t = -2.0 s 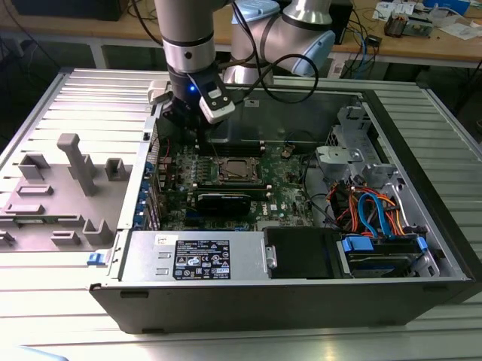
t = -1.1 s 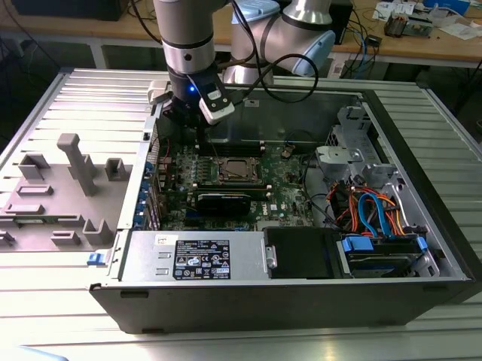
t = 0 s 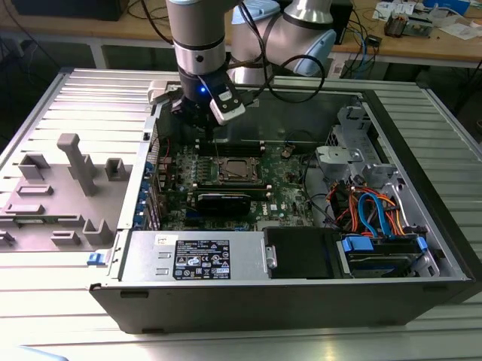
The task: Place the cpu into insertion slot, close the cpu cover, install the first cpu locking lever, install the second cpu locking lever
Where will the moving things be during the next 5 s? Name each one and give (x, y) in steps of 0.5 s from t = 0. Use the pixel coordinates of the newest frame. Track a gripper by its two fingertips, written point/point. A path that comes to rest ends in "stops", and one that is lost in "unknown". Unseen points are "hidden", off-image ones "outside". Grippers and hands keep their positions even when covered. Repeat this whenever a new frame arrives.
metal CPU locking lever: (216, 147) (218, 147) (221, 147) (225, 148) (228, 149) (231, 150) stops
gripper: (209, 138)/(209, 138) (215, 139)/(215, 139) (219, 139)/(219, 139) (220, 139)/(219, 139) (222, 139)/(222, 139) (223, 140)/(223, 140) (224, 142)/(223, 142) (225, 145)/(224, 145) (226, 145)/(226, 145) (227, 145)/(227, 145) (231, 145)/(231, 145)

